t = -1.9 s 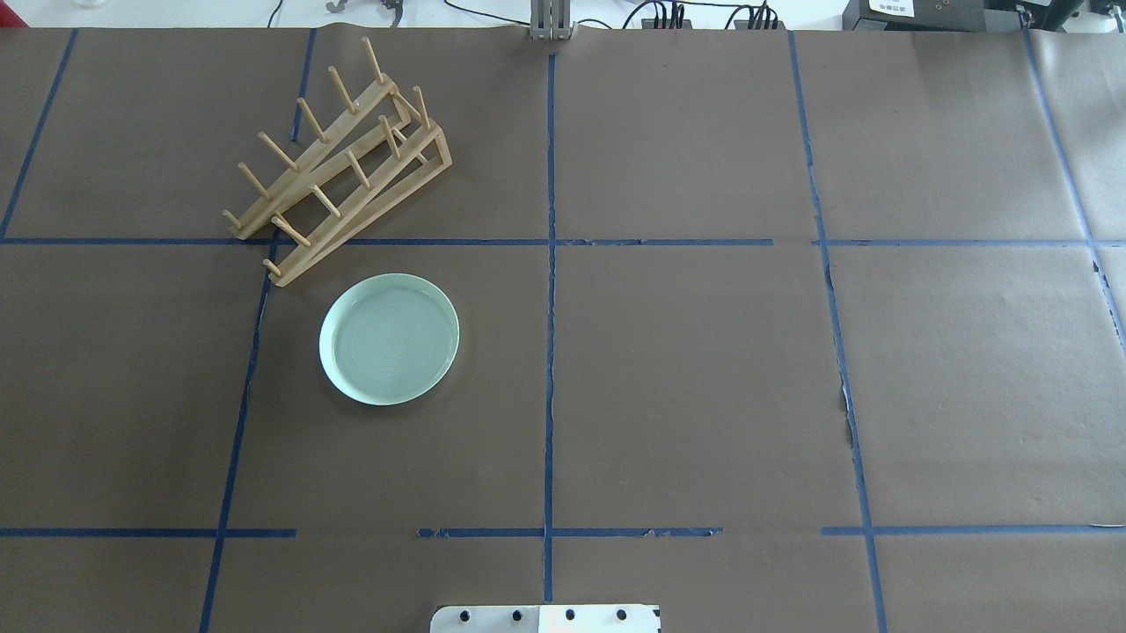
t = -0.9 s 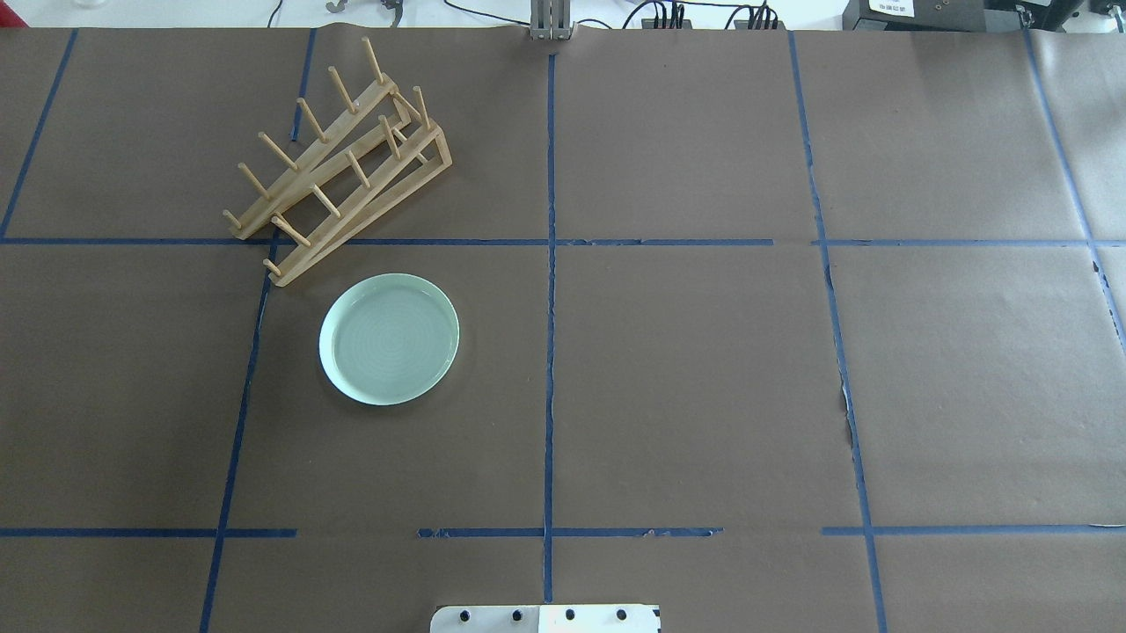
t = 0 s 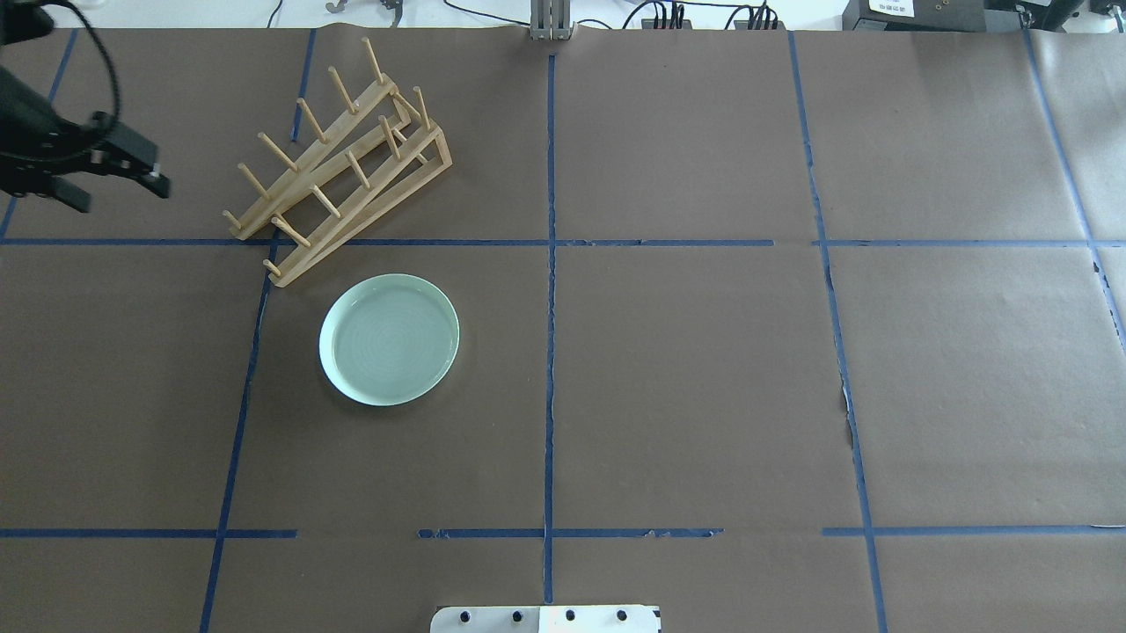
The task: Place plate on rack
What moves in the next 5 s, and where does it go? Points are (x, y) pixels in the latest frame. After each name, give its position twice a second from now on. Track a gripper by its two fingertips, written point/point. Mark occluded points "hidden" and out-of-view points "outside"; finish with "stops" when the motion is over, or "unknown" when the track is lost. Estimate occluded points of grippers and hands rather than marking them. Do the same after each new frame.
pale green plate: (389, 339) (389, 339) (389, 339) (389, 339) (387, 343) (402, 253) (407, 157) (385, 65) (366, 12) (353, 17) (352, 26)
robot's left gripper: (86, 203)/(159, 192) (335, 290)/(407, 280) (417, 331)/(479, 329) (432, 345)/(480, 344) (453, 348)/(458, 348) (455, 258)/(458, 257) (438, 87)/(440, 86) outside outside outside outside

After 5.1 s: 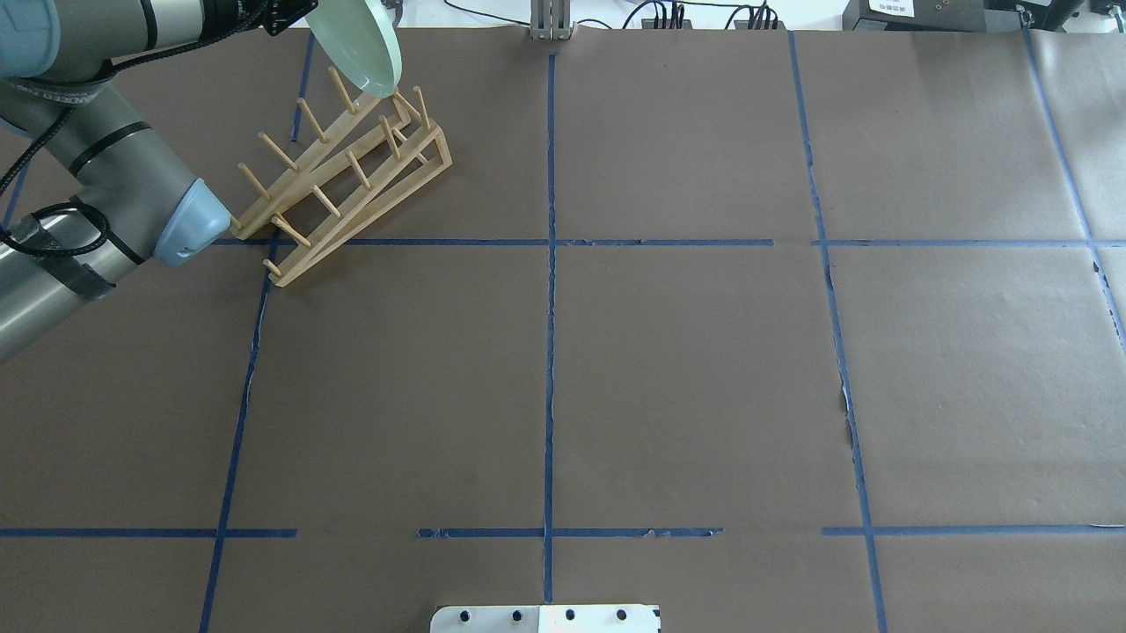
pale green plate: (352, 28) (359, 35) (367, 45) (380, 74) stops
robot's left gripper: outside outside (383, 9)/(384, 7) (392, 33)/(393, 32) (393, 45)/(397, 41) (362, 52)/(392, 13) (171, 57)/(222, 35) outside outside outside outside

